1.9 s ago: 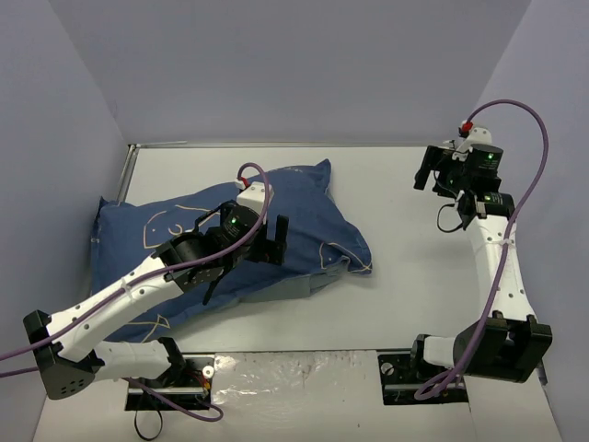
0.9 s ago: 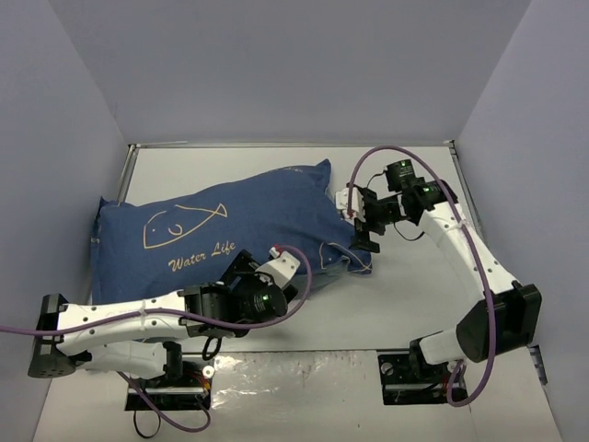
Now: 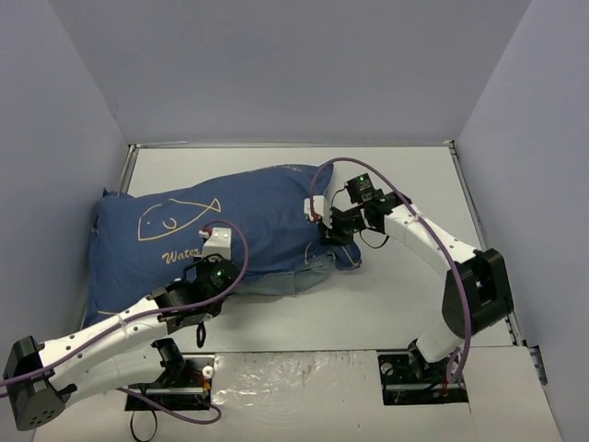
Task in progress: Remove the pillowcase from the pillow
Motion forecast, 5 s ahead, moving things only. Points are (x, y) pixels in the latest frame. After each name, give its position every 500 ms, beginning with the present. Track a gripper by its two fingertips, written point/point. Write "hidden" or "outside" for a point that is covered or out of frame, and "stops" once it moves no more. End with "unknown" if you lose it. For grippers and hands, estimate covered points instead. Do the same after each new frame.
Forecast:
blue fish-print pillowcase: (215, 239) (225, 261) (243, 248) (246, 240) (244, 239) (243, 239) (243, 238) (238, 243) (251, 252) (255, 248) (278, 236)
white pillow: hidden hidden hidden hidden hidden hidden hidden hidden hidden (258, 244) (280, 234)
robot's left gripper: (219, 265)/(219, 265) (238, 208)/(238, 208) (262, 166)/(265, 166) (285, 255)/(311, 273) (281, 296)/(309, 309) (249, 273)/(273, 281) (257, 272)/(258, 272) (253, 261)/(254, 261) (244, 242)/(245, 242) (237, 187)/(237, 187) (294, 175)/(295, 175)
robot's right gripper: (321, 244)/(321, 244) (303, 252)/(303, 252) (351, 230)/(351, 230) (363, 232)/(363, 232) (374, 223)/(377, 217) (375, 221)/(381, 208) (374, 254)/(367, 227) (343, 237)/(346, 220) (334, 234)/(334, 234) (331, 253)/(331, 253) (360, 232)/(361, 232)

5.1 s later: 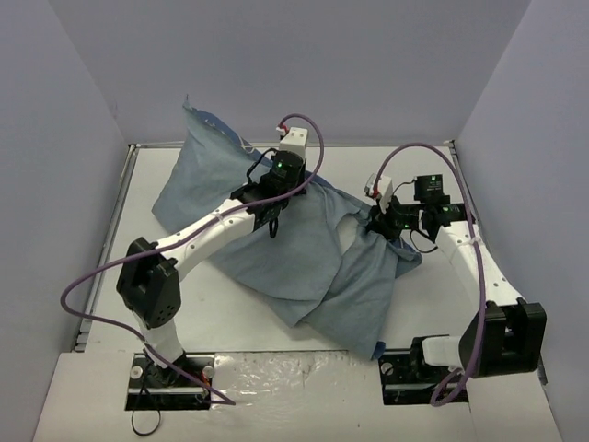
blue fish-print pillowcase: (283, 234) (298, 242) (299, 243) (299, 243) (299, 243) (299, 242) (297, 238) (296, 233) (306, 232) stops
white pillow: (285, 232) hidden hidden hidden (297, 237) (297, 236) (296, 231) (298, 225) (308, 224) stops
robot's left gripper: (300, 173)/(300, 173) (295, 164)/(326, 171) (307, 252)/(331, 272) (302, 253)/(307, 257) (294, 238)/(298, 240) (298, 223)/(298, 223) (315, 174)/(315, 174) (316, 189)/(327, 190) (352, 189)/(373, 197) (362, 208)/(382, 219) (355, 215)/(375, 224)
robot's right gripper: (365, 230)/(366, 229) (374, 219)/(387, 203) (368, 258)/(368, 228) (364, 281)/(357, 250) (352, 266)/(347, 248) (357, 285)/(357, 285) (370, 288)/(370, 288) (397, 266)/(397, 266) (418, 237)/(418, 237) (428, 231)/(428, 231) (419, 210)/(427, 208)

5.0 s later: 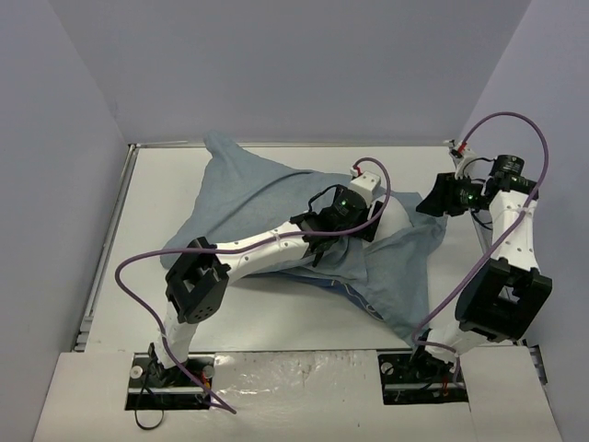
blue fish-print pillowcase: (306, 235) (306, 236) (293, 239) (272, 246) (263, 247) (263, 247) (263, 247) (256, 249) (253, 254) (247, 257) (239, 257)
white pillow: (310, 227) (309, 228) (296, 232) (273, 238) (267, 239) (267, 239) (266, 239) (257, 239) (250, 241) (245, 240) (239, 239)
robot's left gripper: (355, 215)/(375, 224) (353, 215)/(374, 222) (339, 221)/(355, 223) (300, 222)/(322, 222) (330, 193)/(359, 199) (330, 210)/(357, 215) (333, 221)/(333, 221) (319, 231)/(320, 231) (317, 229)/(318, 229) (302, 219)/(302, 219) (306, 201)/(306, 201)
robot's right gripper: (418, 208)/(426, 207) (407, 213)/(427, 216) (402, 231)/(403, 231) (378, 212)/(378, 212) (372, 212)/(372, 212) (371, 211)/(371, 211) (370, 214)/(370, 214) (365, 204)/(365, 204) (353, 223)/(353, 223) (350, 230)/(351, 230) (364, 217)/(373, 195)

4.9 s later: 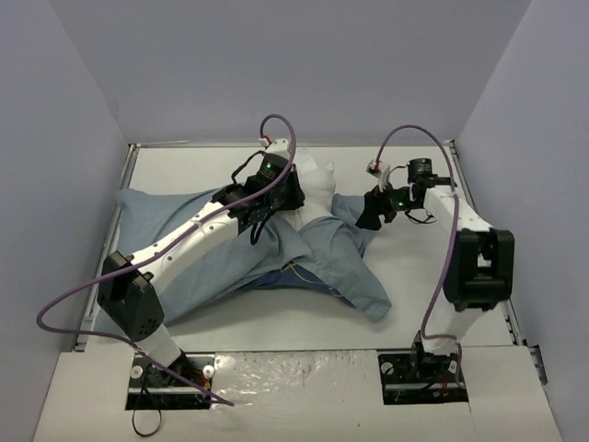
blue fish-print pillowcase: (239, 257) (239, 257) (236, 259) (231, 256) (226, 244) (230, 244) (232, 244) (232, 244) (232, 244) (233, 242) (236, 238)
white pillow: (239, 239) (239, 239) (240, 241) (239, 239) (239, 228) (241, 229) (244, 230) (244, 232) (245, 232) (248, 232) (253, 226)
robot's left gripper: (302, 197)/(303, 197) (307, 207)/(307, 207) (298, 218)/(298, 218) (297, 214)/(297, 214) (313, 191)/(314, 191) (304, 182)/(304, 182) (293, 188)/(294, 188) (298, 193)/(298, 192) (300, 194)/(301, 194) (305, 194)/(306, 194) (306, 184)/(324, 180)
robot's right gripper: (356, 225)/(364, 216) (340, 236)/(337, 206) (332, 241)/(328, 231) (331, 272)/(331, 272) (332, 308)/(332, 308) (321, 305)/(320, 303) (324, 267)/(322, 247) (322, 226)/(341, 219) (310, 221)/(327, 223) (306, 228)/(320, 225) (325, 220)/(325, 220)

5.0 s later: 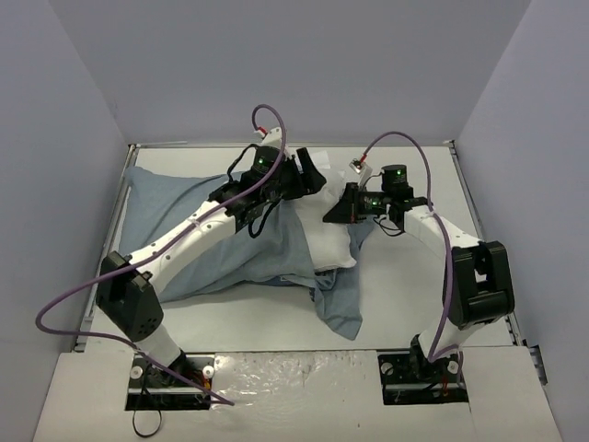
blue fish-print pillowcase: (236, 239) (282, 235) (308, 233) (310, 232) (311, 229) (308, 228) (298, 234) (294, 238) (331, 237) (323, 235) (318, 234)
white pillow: (252, 227) (298, 224) (326, 222) (329, 223) (330, 221) (330, 220) (327, 224) (333, 226) (362, 228) (355, 225) (351, 224)
robot's left gripper: (306, 184)/(324, 180) (225, 180)/(255, 173) (184, 240)/(212, 226) (195, 230)/(212, 210) (208, 218)/(216, 205) (212, 201)/(212, 201) (173, 203)/(173, 203) (154, 198)/(154, 198) (125, 162)/(125, 162) (195, 227)/(216, 216) (226, 265)/(253, 262)
robot's right gripper: (325, 220)/(325, 220) (381, 210)/(381, 210) (404, 210)/(404, 210) (406, 210)/(406, 210) (407, 211)/(407, 211) (408, 211)/(408, 211) (409, 212)/(410, 212) (428, 210)/(428, 210) (456, 214)/(456, 214) (440, 215)/(441, 215) (438, 214)/(439, 213)

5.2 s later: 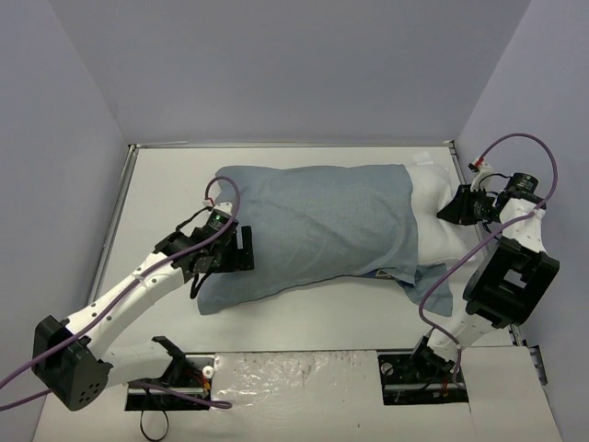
blue fish-print pillowcase: (318, 234) (317, 233) (310, 230) (290, 227) (286, 228) (291, 229) (293, 229) (293, 229) (293, 230) (290, 234) (272, 217)
white pillow: (351, 224) (351, 224) (347, 221) (339, 218) (342, 219) (343, 219) (343, 219) (343, 219) (343, 221) (340, 222) (328, 204)
robot's left gripper: (224, 265)/(251, 263) (248, 266)/(248, 266) (227, 250)/(227, 250) (187, 233)/(187, 233) (176, 235)/(176, 235) (170, 222)/(190, 205) (190, 185)/(206, 164) (212, 177)/(227, 155) (224, 180)/(239, 160) (219, 171)/(219, 171) (168, 171)/(168, 171)
robot's right gripper: (437, 214)/(439, 214) (436, 215)/(437, 214) (431, 215)/(431, 215) (423, 214)/(424, 214) (427, 215)/(427, 215) (431, 185)/(440, 181) (414, 156)/(437, 165) (400, 169)/(417, 182) (402, 177)/(402, 177) (399, 171)/(399, 171) (411, 159)/(411, 159)

